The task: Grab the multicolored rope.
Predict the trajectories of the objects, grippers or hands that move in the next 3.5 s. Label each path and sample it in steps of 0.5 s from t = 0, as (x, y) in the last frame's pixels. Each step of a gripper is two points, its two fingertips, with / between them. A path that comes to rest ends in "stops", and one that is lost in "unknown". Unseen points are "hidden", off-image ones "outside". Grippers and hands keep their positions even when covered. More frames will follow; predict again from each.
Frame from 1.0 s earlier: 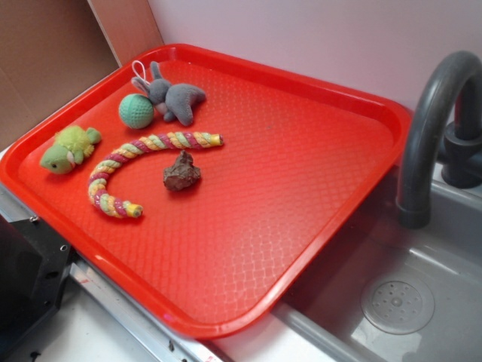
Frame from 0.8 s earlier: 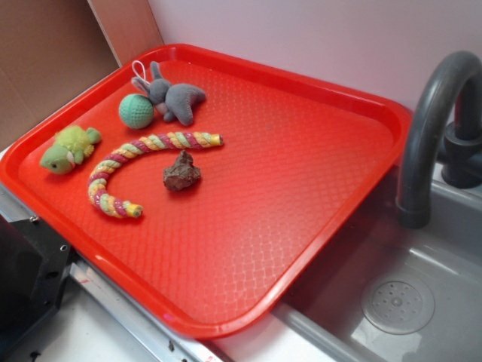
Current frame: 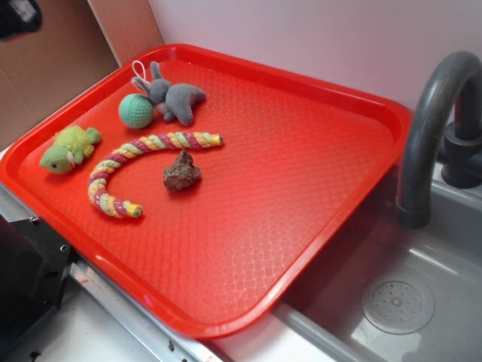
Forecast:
multicolored rope: (128, 154) (128, 154) (128, 154) (128, 154) (130, 155) (132, 155) (128, 149) (107, 122)
robot's right gripper: outside/(26, 33) (14, 107)/(76, 87) (41, 139)/(99, 128) (75, 171)/(129, 168) (92, 180)/(143, 178) (94, 176)/(132, 174) (98, 178)/(120, 176) (81, 106)/(102, 102)

